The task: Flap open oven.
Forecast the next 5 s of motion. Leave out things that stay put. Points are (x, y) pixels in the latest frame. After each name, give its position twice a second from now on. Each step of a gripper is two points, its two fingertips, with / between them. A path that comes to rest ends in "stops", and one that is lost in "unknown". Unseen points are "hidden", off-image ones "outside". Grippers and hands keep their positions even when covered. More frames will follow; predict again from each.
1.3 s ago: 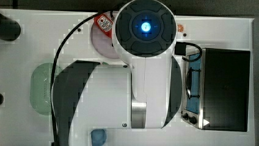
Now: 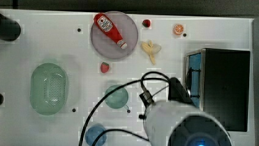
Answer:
blue oven door with black handle: (193, 83) (193, 83) (193, 83) (193, 83) (193, 83) (193, 83) (187, 83) (177, 82) (172, 82) (171, 81) hidden
gripper: (155, 115)/(150, 106) (175, 98)/(168, 93) (205, 89)/(198, 87) (204, 92)/(198, 91) (199, 89)/(193, 89) (201, 88)/(194, 88) (189, 84)/(183, 85) (167, 82)/(161, 82) (156, 85)/(151, 85) (154, 81)/(149, 81) (144, 65)/(138, 62)

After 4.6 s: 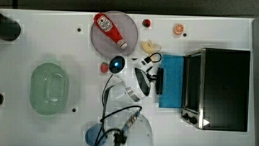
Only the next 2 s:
gripper: (153, 80)/(148, 79) (142, 63)/(136, 59) (154, 75)/(146, 68) (153, 76)/(147, 68) (146, 76)/(141, 68)

